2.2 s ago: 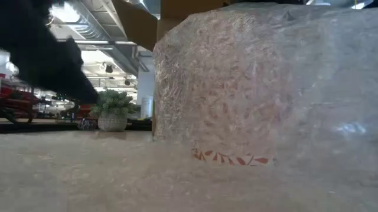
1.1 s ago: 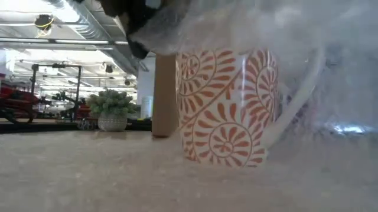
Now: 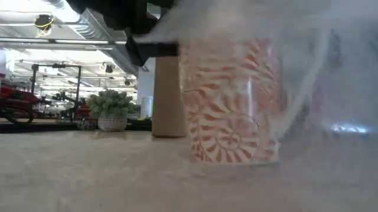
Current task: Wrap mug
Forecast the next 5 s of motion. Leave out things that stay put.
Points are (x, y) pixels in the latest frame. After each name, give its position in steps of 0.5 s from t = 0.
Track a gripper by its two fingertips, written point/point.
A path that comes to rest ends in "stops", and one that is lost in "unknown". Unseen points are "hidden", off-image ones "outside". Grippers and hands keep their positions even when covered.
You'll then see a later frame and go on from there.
white mug with orange pattern: (234, 88) (249, 93) (249, 93) (258, 93) (260, 93) (260, 93) (256, 92) (233, 87) (210, 83) (209, 82) (219, 85)
black robot gripper: (139, 66)/(189, 50) (142, 46)/(186, 28) (101, 77)/(170, 69) (133, 58)/(200, 38) (114, 75)/(132, 67) (189, 33)/(200, 27) (211, 13)/(223, 8) (157, 16)/(185, 1) (145, 49)/(227, 16) (145, 57)/(244, 10) (180, 52)/(233, 24)

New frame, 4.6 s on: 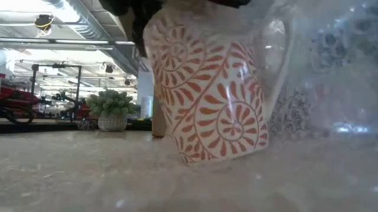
white mug with orange pattern: (210, 82) (222, 85) (229, 87) (229, 87) (227, 87) (228, 87) (229, 87) (232, 88) (232, 88) (232, 88) (236, 88)
black robot gripper: (145, 57)/(245, 7) (189, 51)/(230, 28) (203, 41)/(225, 30) (204, 42)/(224, 32) (206, 45)/(227, 34) (205, 43)/(226, 33) (205, 42)/(225, 33) (206, 44)/(226, 33) (204, 40)/(224, 32) (204, 40)/(224, 32) (207, 41)/(227, 32)

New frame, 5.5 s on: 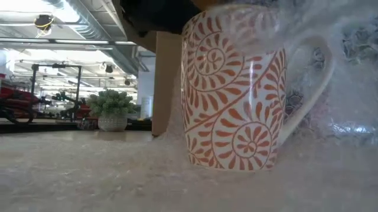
clear bubble wrap sheet: (242, 125) (242, 125) (242, 125) (242, 125) (239, 125) (234, 124) (239, 125) (239, 125) (239, 125) (233, 124) (219, 119)
black robot gripper: (211, 41)/(230, 32) (208, 38)/(228, 29) outside outside outside outside outside (7, 52)/(0, 54) outside outside outside

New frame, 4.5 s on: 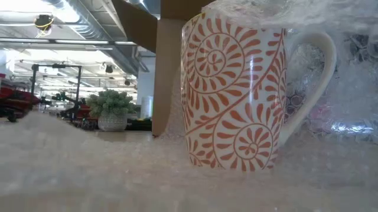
clear bubble wrap sheet: (233, 124) (219, 119) (205, 113) (193, 108) (192, 107) (192, 106) (192, 106) (192, 105) (198, 100) (263, 90) (260, 90)
black robot gripper: outside outside outside outside (127, 55)/(129, 43) (111, 72)/(105, 59) (127, 95)/(138, 72) (129, 112)/(136, 68) (159, 38)/(174, 24) (170, 37)/(189, 15) (170, 46)/(189, 17)

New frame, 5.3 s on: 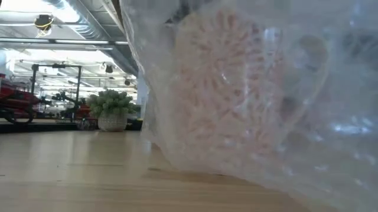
white mug with orange pattern: (234, 88) (241, 89) (243, 90) (246, 90) (248, 90) (249, 90) (250, 90) (251, 90) (251, 89) (252, 89) (259, 92)
clear bubble wrap sheet: (260, 90) (263, 92) (264, 94) (262, 96) (260, 97) (263, 96) (268, 95) (270, 94) (270, 93) (274, 88) (278, 94)
black robot gripper: (170, 47)/(189, 18) (178, 69)/(199, 35) (124, 51)/(124, 41) (170, 73)/(172, 51) (174, 68)/(189, 41) (175, 53)/(195, 29) (180, 38)/(202, 18) (146, 40)/(178, 21) (90, 57)/(140, 35) (154, 42)/(220, 17) (152, 64)/(239, 27)

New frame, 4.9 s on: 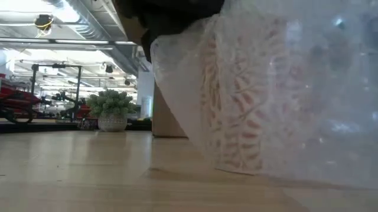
white mug with orange pattern: (258, 92) (262, 93) (263, 93) (264, 93) (265, 93) (265, 93) (266, 94) (263, 94) (263, 94) (266, 94) (268, 94)
black robot gripper: (151, 64)/(236, 26) (155, 67)/(248, 29) (156, 68)/(251, 29) (158, 69)/(254, 29) (158, 69)/(256, 29) (159, 69)/(258, 29) (159, 69)/(260, 29) (159, 69)/(262, 28) (158, 60)/(265, 18) (159, 62)/(259, 18) (159, 73)/(251, 26)

